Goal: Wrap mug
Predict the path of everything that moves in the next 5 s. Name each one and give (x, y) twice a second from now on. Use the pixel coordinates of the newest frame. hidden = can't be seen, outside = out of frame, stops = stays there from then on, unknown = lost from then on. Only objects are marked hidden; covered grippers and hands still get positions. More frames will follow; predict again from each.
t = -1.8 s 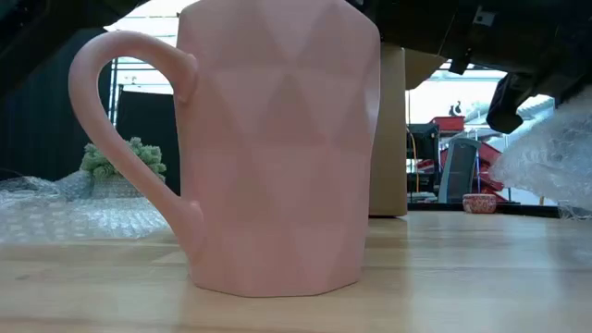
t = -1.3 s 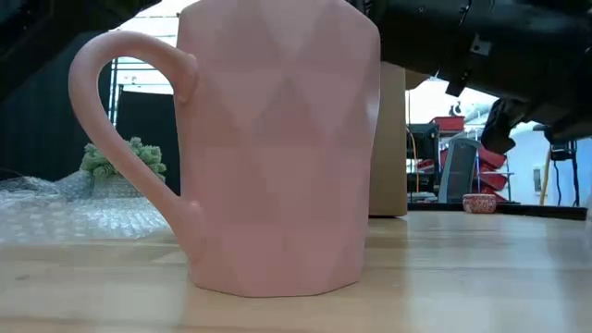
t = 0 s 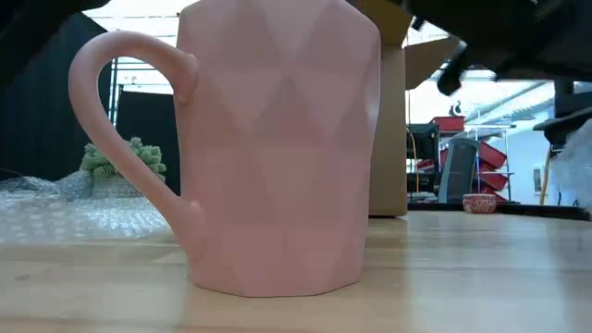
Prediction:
clear bubble wrap sheet: (578, 168) (549, 174) (551, 182) (546, 182) (542, 181) (543, 179) (544, 176) (547, 170) (550, 165) stops

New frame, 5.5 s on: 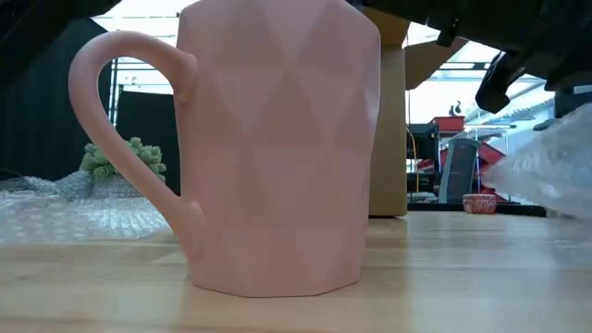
clear bubble wrap sheet: (555, 166) (564, 190) (572, 197) (572, 195) (562, 192) (553, 188) (549, 187) stops

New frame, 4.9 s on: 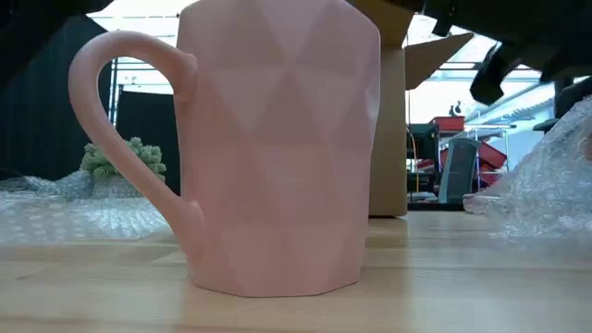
clear bubble wrap sheet: (551, 185) (548, 173) (549, 175) (550, 175) (548, 169) (545, 169) (540, 177) (539, 178) stops
mug with salmon-coloured handle: (589, 148) (590, 150) (586, 154) (581, 163) stops

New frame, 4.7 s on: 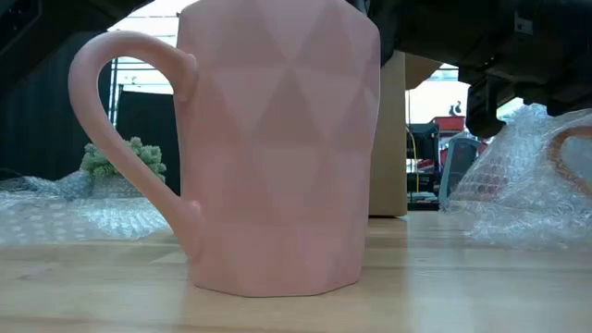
clear bubble wrap sheet: (536, 180) (535, 178) (535, 171) (537, 172) (540, 174) (540, 175) (542, 172) (544, 170) (543, 186) (543, 186) (545, 174)

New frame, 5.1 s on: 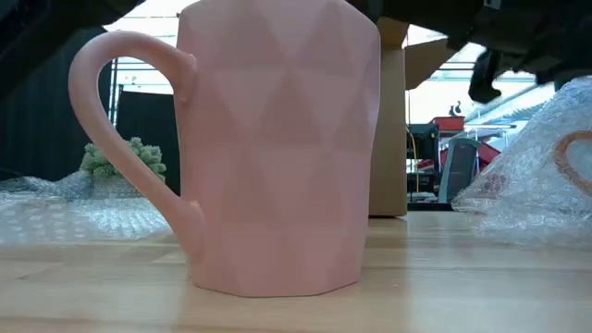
mug with salmon-coloured handle: (579, 164) (580, 163) (581, 163) (584, 158) (589, 151) hidden hidden hidden hidden (589, 153) hidden

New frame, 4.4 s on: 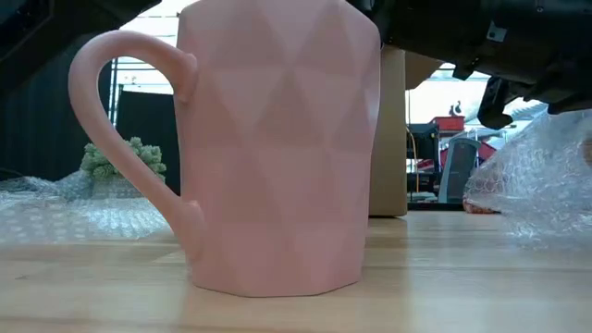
clear bubble wrap sheet: (546, 176) (546, 174) (547, 173) (548, 172) (548, 172) (551, 171) (560, 169) (564, 164) (564, 155) hidden hidden

